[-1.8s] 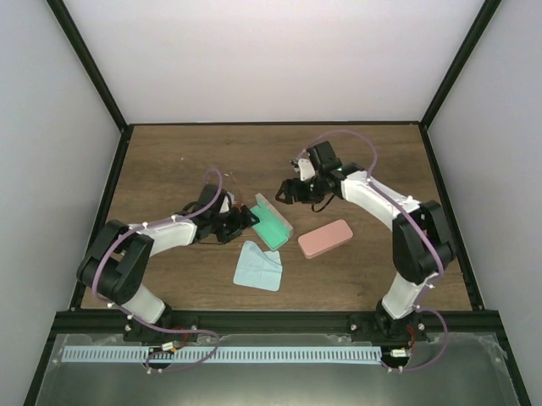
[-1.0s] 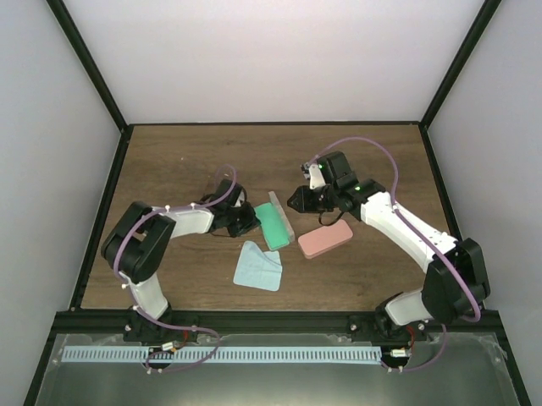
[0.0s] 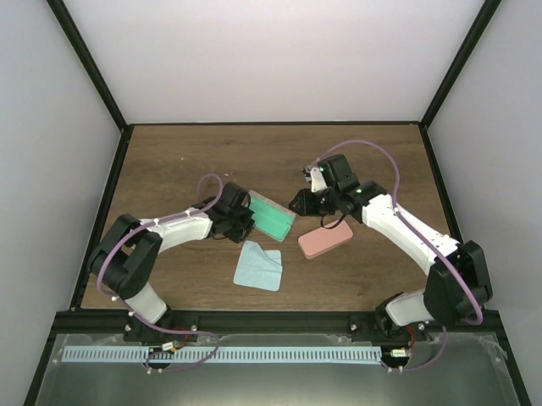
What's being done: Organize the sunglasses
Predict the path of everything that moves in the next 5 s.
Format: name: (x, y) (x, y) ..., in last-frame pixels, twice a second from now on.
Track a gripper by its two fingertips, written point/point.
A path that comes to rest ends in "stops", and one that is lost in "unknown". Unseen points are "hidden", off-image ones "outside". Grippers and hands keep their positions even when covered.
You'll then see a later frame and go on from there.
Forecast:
green-lined glasses case: (271, 217) (272, 216) (278, 204) (276, 202) (274, 202) (270, 210) (270, 214) (274, 213) stops
left gripper: (252, 219)/(252, 225) (261, 215)/(259, 221) (264, 193)/(260, 201) (249, 203)/(241, 219) (238, 214)/(226, 236) (235, 222)/(221, 244) (234, 224)/(219, 247) (232, 227)/(217, 250) (234, 227)/(219, 249) (235, 209)/(235, 224) (230, 212)/(232, 224)
right gripper: (289, 206)/(297, 214) (293, 211)/(300, 220) (288, 207)/(293, 213) (277, 195)/(282, 202) (273, 197)/(277, 204) (278, 219)/(282, 225) (280, 224)/(284, 230) (284, 217)/(287, 223) (283, 207)/(289, 216) (286, 193)/(296, 210) (290, 219)/(297, 233)

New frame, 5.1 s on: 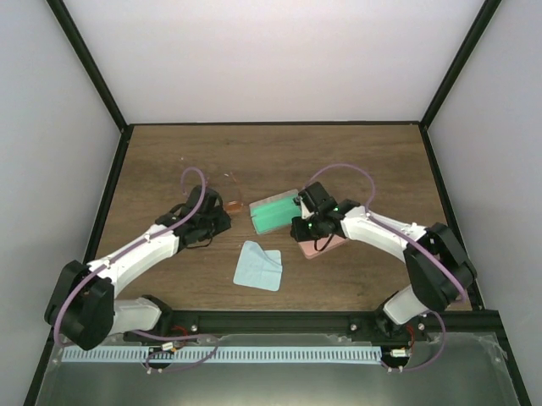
green-lined glasses case: (277, 212) (277, 212) (277, 212) (277, 212) (278, 212) (279, 212) (281, 212) (288, 208) (296, 204) stops
left gripper: (228, 215)/(229, 227) (232, 207)/(236, 224) (239, 201)/(245, 221) (267, 193)/(267, 212) (296, 189)/(291, 203) (290, 191)/(288, 202) (284, 192)/(285, 201) (284, 192)/(284, 199) (284, 182)/(286, 190) (282, 159)/(287, 172) (284, 165)/(285, 176)
right gripper: (291, 230)/(297, 241) (279, 238)/(285, 249) (284, 229)/(288, 241) (302, 208)/(305, 220) (306, 209)/(312, 218) (308, 211)/(314, 220) (309, 213)/(316, 223) (310, 216)/(318, 225) (310, 213)/(318, 222) (314, 206)/(320, 215) (318, 204)/(324, 214)

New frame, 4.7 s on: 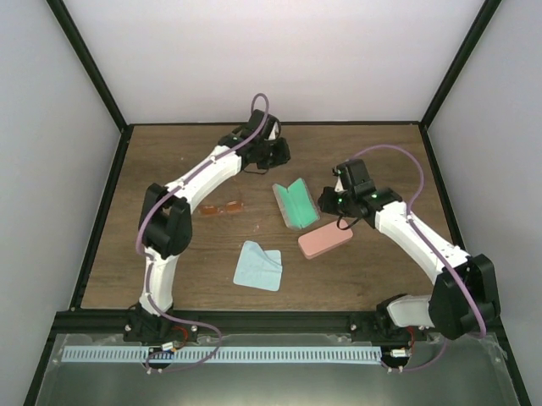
green-lined glasses case: (296, 204) (289, 207) (283, 213) (282, 215) (280, 216) (279, 217) (284, 203) (285, 198) (284, 199) (281, 201) (279, 201)
left gripper: (285, 145)/(289, 159) (283, 182)/(281, 191) (277, 207)/(273, 213) (277, 207)/(272, 212) (278, 208)/(273, 213) (275, 212)/(271, 217) (280, 204)/(275, 210) (282, 201)/(277, 208) (282, 202)/(277, 208) (285, 206)/(280, 212) (291, 208)/(286, 218)
right gripper: (318, 201)/(324, 211) (318, 206)/(324, 216) (317, 209)/(323, 219) (315, 211)/(321, 221) (312, 214)/(319, 224) (301, 221)/(309, 230) stops

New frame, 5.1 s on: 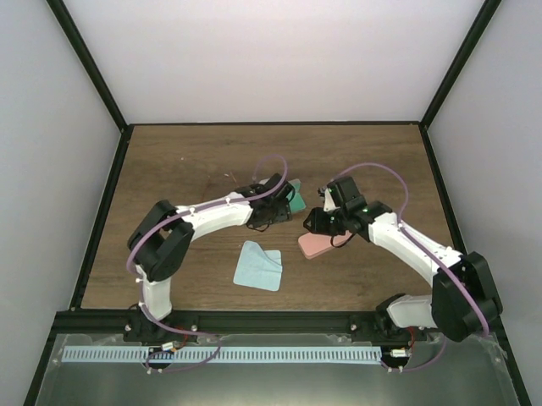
pink glasses case: (325, 239) (325, 239) (330, 235) (334, 233) stops
left gripper: (292, 209)/(288, 220) (263, 216)/(260, 226) (257, 228)/(252, 237) (250, 238)/(240, 247) (244, 241)/(228, 252) stops
right gripper: (303, 224)/(311, 233) (291, 243)/(298, 249) (288, 240)/(295, 247) (279, 243)/(286, 251) (270, 248)/(278, 258) (270, 249)/(279, 259) (270, 249)/(279, 259) (268, 250)/(276, 259) (265, 251)/(272, 258) (266, 254)/(271, 259) (272, 255)/(276, 258)

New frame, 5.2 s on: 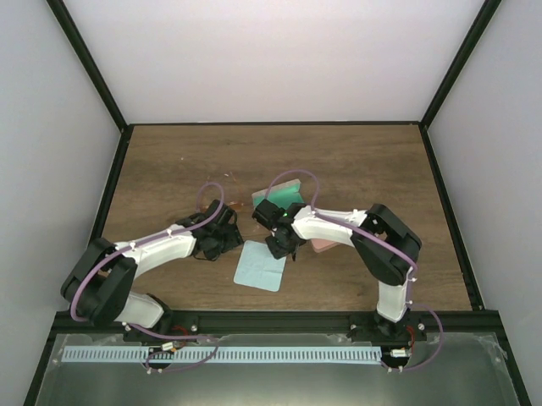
light blue cleaning cloth: (260, 266) (261, 266) (262, 266) (262, 266) (262, 266) (262, 266) (262, 266) (264, 261) (263, 253) stops
left gripper: (243, 242)/(228, 251) (249, 240)/(238, 246) (256, 239)/(245, 244) (258, 241)/(247, 246) (257, 243)/(248, 246) (253, 244)/(249, 245) (252, 244)/(248, 245) (251, 242)/(248, 243) (250, 234)/(247, 236) stops
right gripper: (275, 255)/(279, 258) (277, 255)/(280, 258) (277, 255)/(280, 258) (277, 255)/(280, 258) (277, 255)/(280, 258) (277, 255)/(280, 258) (277, 254)/(281, 257) (278, 248)/(281, 251) (275, 241)/(278, 244) stops

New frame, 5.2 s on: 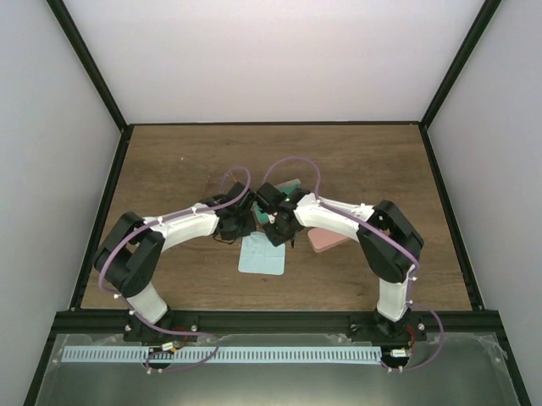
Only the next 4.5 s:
left gripper: (250, 234)/(246, 236) (249, 239)/(246, 241) (249, 244)/(246, 246) (248, 245)/(245, 247) (248, 244)/(244, 247) (247, 247)/(244, 249) (247, 250)/(244, 253) (247, 254)/(244, 256) stops
right gripper: (274, 244)/(277, 246) (272, 245)/(275, 247) (271, 246)/(274, 248) (270, 246)/(274, 249) (273, 249)/(276, 252) (275, 252)/(278, 255) (275, 253)/(279, 256) (276, 255)/(279, 257) (277, 257)/(280, 259) (278, 260)/(281, 263)

